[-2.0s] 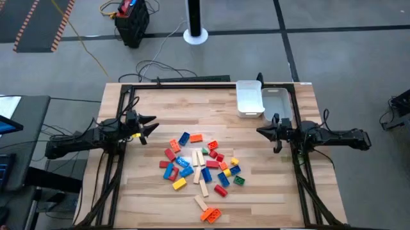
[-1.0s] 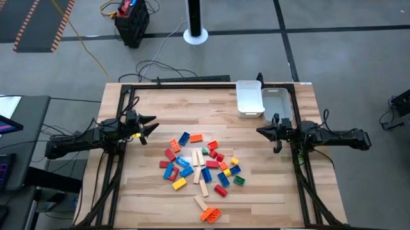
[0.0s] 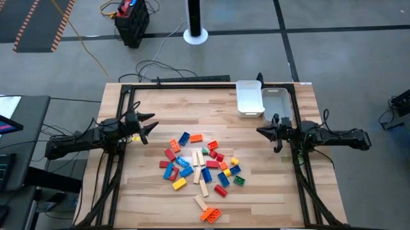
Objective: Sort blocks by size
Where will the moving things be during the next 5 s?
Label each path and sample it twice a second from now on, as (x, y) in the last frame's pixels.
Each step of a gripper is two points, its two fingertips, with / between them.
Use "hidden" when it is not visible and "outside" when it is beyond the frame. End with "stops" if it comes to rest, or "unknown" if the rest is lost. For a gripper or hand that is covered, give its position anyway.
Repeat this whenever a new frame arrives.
dark blue toy brick: (184, 139) (184, 139) (184, 139) (184, 139) (184, 139) (184, 139) (184, 139) (184, 139) hidden (203, 132) (205, 134)
robot's left gripper: (156, 117)/(159, 123) (156, 117)/(159, 122) (156, 116)/(158, 120) (158, 119)/(161, 125) (166, 135)/(167, 142) (176, 131)/(179, 137) (184, 132)/(188, 141) (181, 133)/(185, 141) (181, 129)/(183, 133) (203, 128)/(204, 133) (212, 135)/(212, 141)
robot's right gripper: (257, 130)/(257, 129) (257, 131)/(257, 130) (257, 136)/(257, 134) (248, 139)/(248, 137) (236, 134)/(236, 132) (227, 138)/(230, 129) (233, 138)/(237, 128) (234, 144)/(237, 134) (237, 147)/(240, 137) (227, 145)/(230, 134) (215, 146)/(217, 134)

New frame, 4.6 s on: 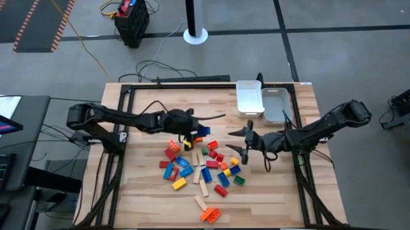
dark blue toy brick: (203, 132) (206, 134) (208, 137) (210, 139) (212, 138) (214, 133) (212, 133) (221, 126) (230, 118) (238, 111) (245, 109)
robot's left gripper: (207, 130)/(207, 135) (214, 135)/(213, 141) (214, 138)/(214, 143) (214, 137)/(214, 143) (211, 130)/(211, 141) (206, 129)/(207, 140) (214, 128)/(214, 139) (215, 128)/(215, 134) (219, 121)/(219, 126) (238, 112)/(239, 116) (245, 102)/(246, 107)
robot's right gripper: (226, 144)/(228, 133) (212, 146)/(214, 134) (207, 142)/(209, 130) (208, 141)/(209, 132) (209, 139)/(210, 132) (211, 135)/(212, 128) (209, 134)/(211, 127) (209, 135)/(211, 126) (229, 136)/(233, 125) (243, 144)/(249, 135) (252, 145)/(258, 138)

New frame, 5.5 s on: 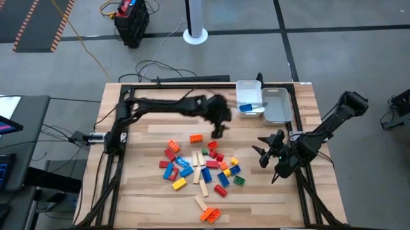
orange toy brick: (196, 138) (196, 138) (196, 138) (196, 138) (196, 138) (210, 128) (227, 117) (244, 106) (248, 109) (250, 111) (250, 111)
robot's left gripper: (229, 122)/(228, 128) (200, 133)/(201, 139) (193, 129)/(195, 135) (195, 130)/(197, 139) (195, 133)/(196, 142) (200, 127)/(201, 131) (224, 113)/(224, 118) (245, 104)/(246, 108) (242, 100)/(244, 110) (211, 126)/(212, 135) (181, 134)/(183, 142)
robot's right gripper: (252, 146)/(258, 138) (246, 142)/(252, 133) (237, 140)/(241, 131) (237, 138)/(242, 129) (237, 139)/(242, 130) (245, 140)/(250, 131) (246, 139)/(252, 132) (247, 143)/(253, 135) (248, 146)/(254, 138) (247, 144)/(252, 135) (241, 138)/(246, 130)

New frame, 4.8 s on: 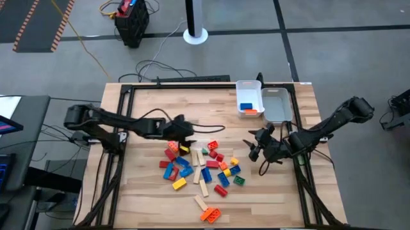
red rectangular block: (170, 155) (170, 155) (169, 155) (168, 155) (167, 155) (180, 142) (193, 126) (218, 107) (239, 99) (245, 106) (242, 107)
robot's left gripper: (195, 131)/(196, 140) (172, 136)/(175, 144) (171, 149)/(169, 157) (162, 150)/(160, 158) (162, 149)/(160, 158) (167, 148)/(165, 152) (193, 126)/(193, 131) (220, 104)/(221, 108) (241, 99)/(242, 104) (245, 98)/(246, 104) (238, 110)/(238, 117)
robot's right gripper: (243, 140)/(248, 131) (240, 138)/(245, 129) (238, 139)/(243, 130) (236, 139)/(241, 130) (235, 140)/(240, 131) (236, 140)/(241, 131) (241, 139)/(246, 131) (240, 142)/(246, 135) (245, 150)/(251, 143) (246, 153)/(251, 146) (251, 152)/(257, 145)

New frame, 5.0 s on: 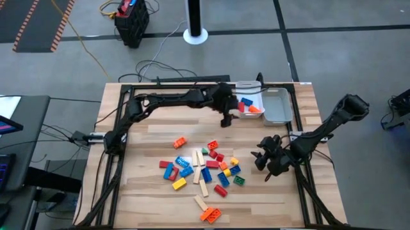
orange toy brick: (179, 142) (179, 142) (179, 142) (179, 142) (179, 142) (179, 143) (191, 133) (216, 116) (237, 107) (247, 108) (248, 112)
robot's left gripper: (238, 110)/(238, 117) (212, 127)/(212, 134) (182, 132)/(184, 139) (178, 134)/(182, 143) (178, 135)/(182, 144) (181, 136)/(183, 143) (194, 129)/(195, 134) (219, 113)/(220, 118) (243, 103)/(244, 107) (247, 97)/(249, 103) (244, 112)/(244, 119)
robot's right gripper: (251, 152)/(257, 145) (248, 145)/(254, 138) (236, 138)/(241, 129) (235, 136)/(239, 127) (235, 140)/(239, 131) (236, 143)/(240, 134) (237, 149)/(242, 140) (241, 152)/(246, 144) (245, 157)/(250, 150) stops

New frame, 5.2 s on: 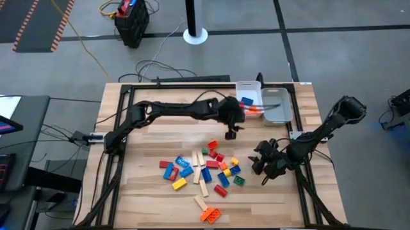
red rectangular block: (165, 164) (165, 164) (165, 164) (165, 164) (165, 164) (165, 164) (165, 164) (165, 164) (171, 152) (185, 134) (197, 126)
robot's left gripper: (244, 121)/(243, 128) (233, 132)/(233, 137) (195, 139)/(196, 144) (172, 150)/(173, 155) (161, 155)/(163, 160) (162, 154)/(164, 164) (162, 157)/(163, 167) (165, 159)/(165, 166) (165, 147)/(166, 152) (183, 132)/(184, 136) (206, 126)/(207, 129)
robot's right gripper: (248, 157)/(254, 150) (252, 155)/(257, 148) (242, 146)/(247, 138) (239, 139)/(243, 130) (235, 137)/(238, 128) (233, 139)/(237, 129) (233, 141)/(237, 132) (233, 142)/(237, 132) (233, 142)/(237, 133) (235, 141)/(239, 132) (246, 131)/(252, 123)

